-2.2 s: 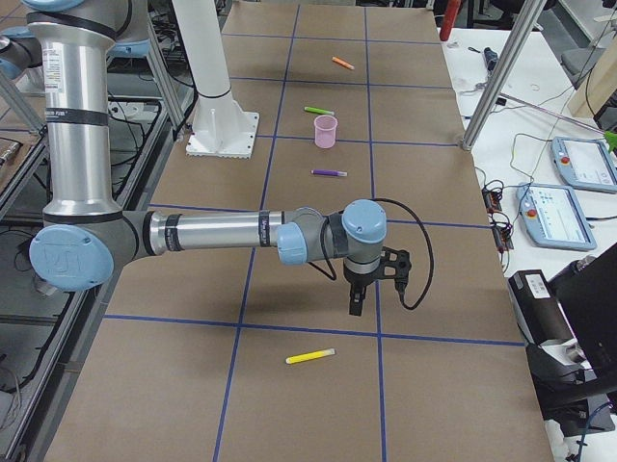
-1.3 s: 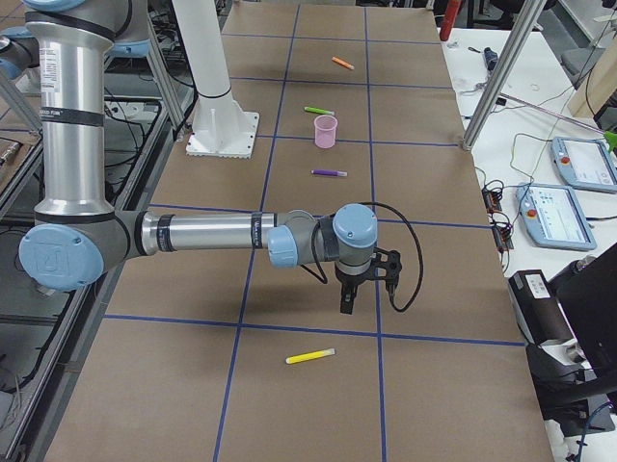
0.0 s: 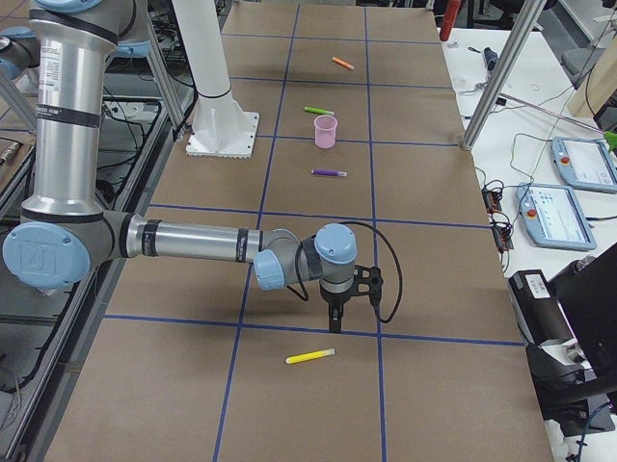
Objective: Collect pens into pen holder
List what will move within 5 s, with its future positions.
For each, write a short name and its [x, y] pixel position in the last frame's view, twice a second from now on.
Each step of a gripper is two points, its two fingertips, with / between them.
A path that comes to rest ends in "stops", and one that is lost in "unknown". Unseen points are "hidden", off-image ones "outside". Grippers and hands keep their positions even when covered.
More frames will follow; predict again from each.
robot's right gripper: [337, 296]/[336, 327] [332, 311]/[330, 343] [324, 321]/[322, 352] [321, 324]/[320, 355] [322, 327]/[322, 356] [321, 331]/[321, 359] [320, 336]/[319, 360] [318, 340]/[317, 361] [317, 343]/[316, 360] [317, 344]/[316, 362] [317, 351]/[317, 357]

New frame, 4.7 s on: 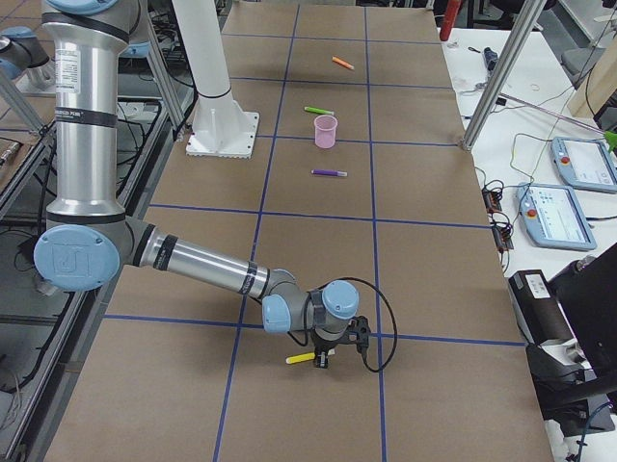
yellow highlighter pen: [310, 356] [318, 344] [326, 329] [342, 289] [359, 250] [364, 203] [363, 153] [354, 119] [345, 103] [337, 102] [332, 103]
robot's left gripper: outside outside outside outside outside outside/[344, 0] outside outside/[354, 0] outside/[356, 0] [361, 3]/[360, 10] [361, 17]/[359, 24]
robot's right gripper: [317, 346]/[317, 362] [318, 351]/[317, 357] [333, 326]/[333, 331] [358, 290]/[358, 295] [370, 251]/[370, 256] [370, 190]/[372, 194] [367, 143]/[369, 146] [361, 111]/[363, 114] [342, 93]/[344, 97] [333, 96]/[335, 99] [335, 99]/[336, 102]

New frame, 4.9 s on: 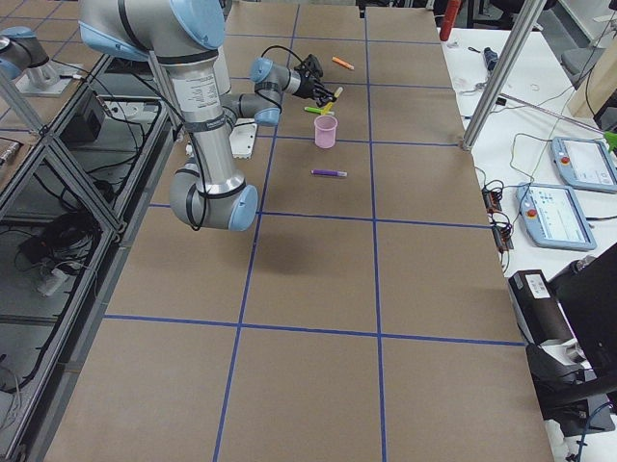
yellow highlighter pen: [332, 101] [333, 106] [330, 118] [328, 127] stops
robot's left gripper: [361, 14]/[360, 21] [360, 23]/[357, 30] [354, 34]/[351, 41] [347, 50]/[345, 58] [342, 55]/[338, 63] [340, 51]/[332, 59] [347, 50]/[338, 58] [352, 54]/[344, 62] [355, 59]/[348, 67] stops
robot's right gripper: [334, 98]/[336, 101] [335, 102]/[336, 105] [334, 107]/[335, 109] [332, 104]/[336, 113] [332, 88]/[339, 105] [346, 94]/[352, 112] [367, 126]/[372, 146] [373, 169]/[378, 191] [369, 188]/[374, 211] [369, 186]/[374, 210] [369, 181]/[375, 205]

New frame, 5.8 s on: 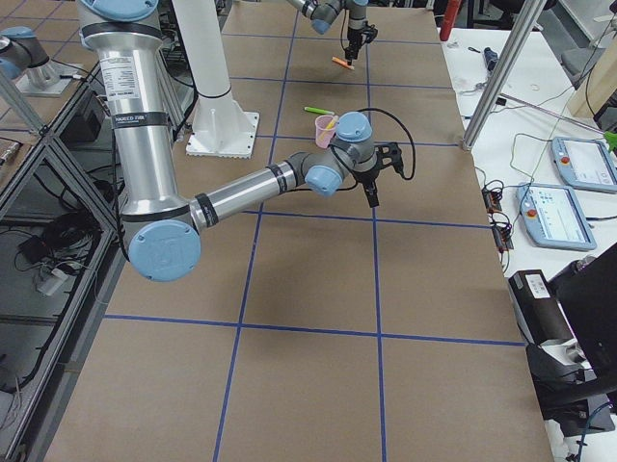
orange highlighter pen: [343, 64] [343, 64] [343, 64] [343, 64] [343, 64] [343, 64] [342, 64] [342, 69] [341, 79] [340, 90] [337, 101]
robot's left gripper: [353, 62]/[348, 68] [352, 64]/[346, 69] [351, 64]/[345, 70] [350, 65]/[345, 70] [349, 67]/[346, 69] [348, 68]/[346, 69] [346, 68]/[345, 69] [350, 70]/[349, 71] [350, 76]/[349, 77] [348, 87]/[347, 88] [340, 103]/[339, 104]

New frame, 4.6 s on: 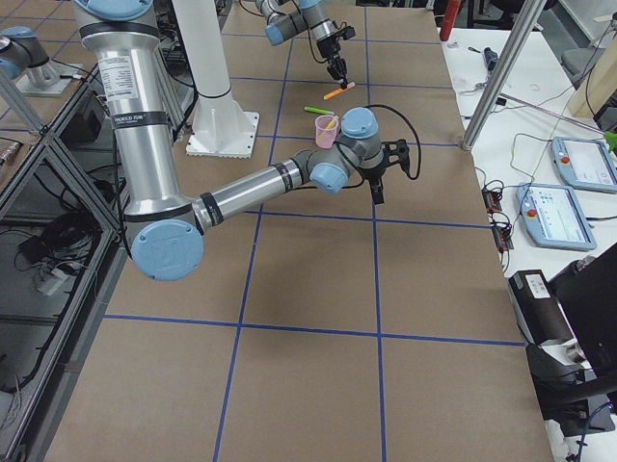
orange highlighter pen: [339, 91] [336, 103] [333, 114] [327, 125] hidden hidden hidden hidden hidden hidden hidden
robot's left gripper: [346, 89]/[345, 90] [340, 105]/[339, 107] [341, 110]/[339, 112] [342, 113]/[339, 116] [342, 100]/[332, 104] [344, 93]/[336, 95] [353, 78]/[348, 82] [355, 66]/[352, 69] stops
robot's right gripper: [377, 177]/[381, 201] [378, 177]/[381, 201] [378, 176]/[382, 201] [378, 176]/[381, 200] [375, 165]/[376, 189] [359, 153]/[356, 174] [344, 159]/[338, 178] [343, 162]/[338, 178] [340, 163]/[337, 178] [338, 166]/[336, 178] [336, 167]/[335, 179]

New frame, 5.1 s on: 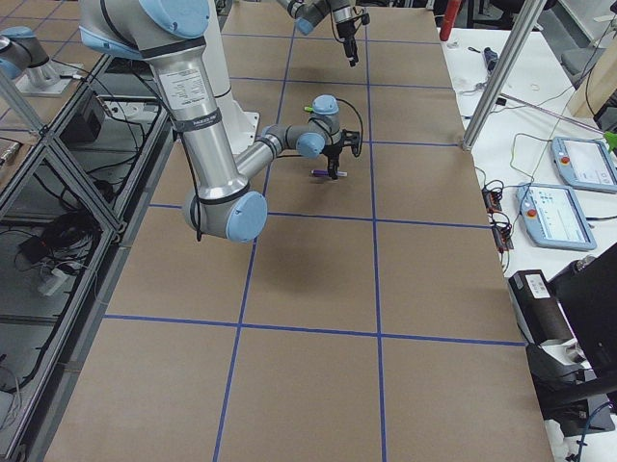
purple highlighter pen: [329, 173] [329, 173] [330, 174] [331, 168] [333, 161] [332, 144] [330, 127] [328, 110] [331, 113] [332, 119] [332, 127]
robot's right gripper: [336, 167]/[335, 179] [336, 168]/[334, 179] [335, 170]/[334, 179] [335, 172]/[334, 176] [339, 160]/[339, 163] [348, 134]/[348, 138] [342, 112]/[342, 115] [332, 107]/[332, 110] [334, 110]/[335, 114] [338, 114]/[339, 118] [339, 114]/[339, 119]

